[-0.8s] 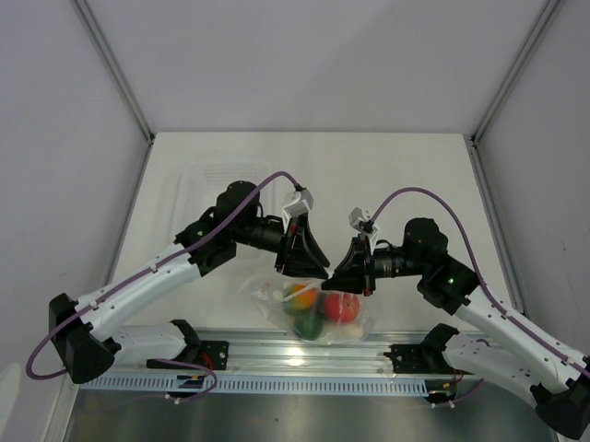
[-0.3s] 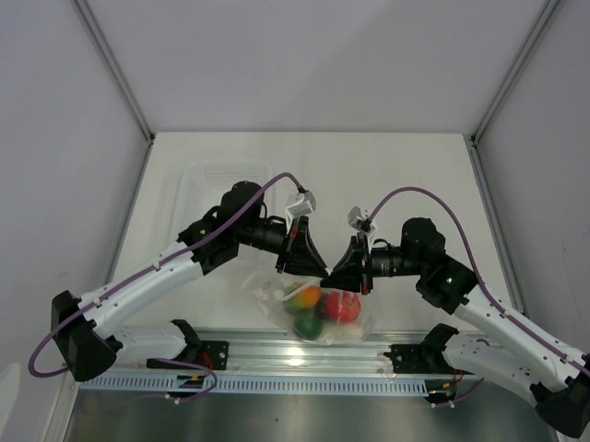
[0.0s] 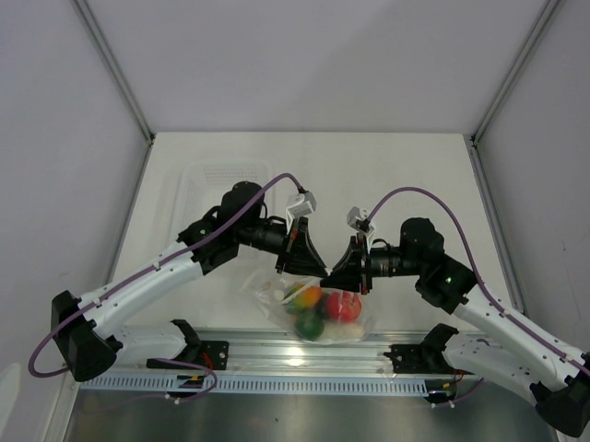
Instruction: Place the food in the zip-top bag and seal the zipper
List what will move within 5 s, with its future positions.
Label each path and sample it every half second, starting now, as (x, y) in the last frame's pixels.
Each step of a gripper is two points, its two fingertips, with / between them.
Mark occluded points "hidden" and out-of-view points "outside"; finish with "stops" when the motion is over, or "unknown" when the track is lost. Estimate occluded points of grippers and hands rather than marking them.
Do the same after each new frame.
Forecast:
clear zip-top bag of toy food: (316, 307) (315, 303) (316, 303) (319, 293) (321, 284) (324, 282) (326, 279) (329, 275) (330, 275) (331, 275) (331, 264)
robot's left gripper: (328, 273)/(328, 273) (328, 266)/(328, 266) (322, 265)/(322, 265) (307, 269)/(307, 270) (297, 277)/(297, 278) (290, 287)/(290, 287) (281, 278)/(281, 279) (279, 280)/(279, 280) (277, 279)/(278, 279) (265, 268)/(284, 282) (241, 254)/(266, 266)
robot's right gripper: (319, 283)/(319, 283) (319, 274)/(319, 274) (324, 267)/(324, 267) (332, 254)/(332, 254) (342, 243)/(342, 243) (348, 238)/(348, 238) (359, 235)/(359, 235) (371, 232)/(371, 232) (372, 232)/(372, 232) (372, 234)/(372, 234) (369, 218)/(369, 218)

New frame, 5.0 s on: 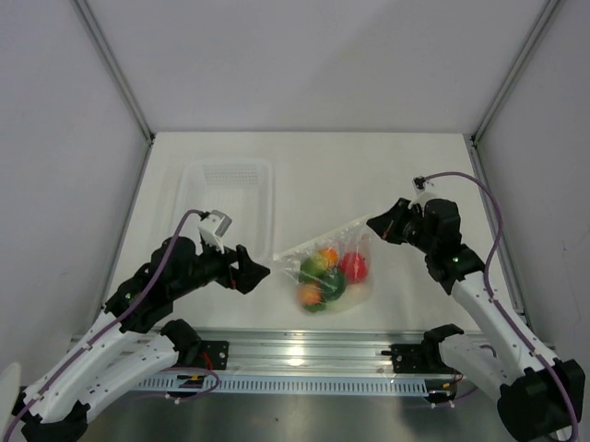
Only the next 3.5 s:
clear zip-top bag of toy food: (330, 266) (343, 240) (363, 212) (367, 205) stops
robot's left gripper: (244, 256)/(269, 269) (238, 252)/(264, 263) (240, 254)/(266, 266) (241, 254)/(267, 266) (247, 253)/(272, 266) (256, 251)/(281, 262) (248, 220)/(272, 222) (231, 239)/(247, 247)
robot's right gripper: (369, 221)/(369, 221) (383, 194)/(383, 194) (409, 172)/(409, 172) (422, 179)/(422, 179) (411, 202)/(414, 205) (406, 171)/(428, 189) (385, 213)/(414, 223) (401, 247)/(423, 260)

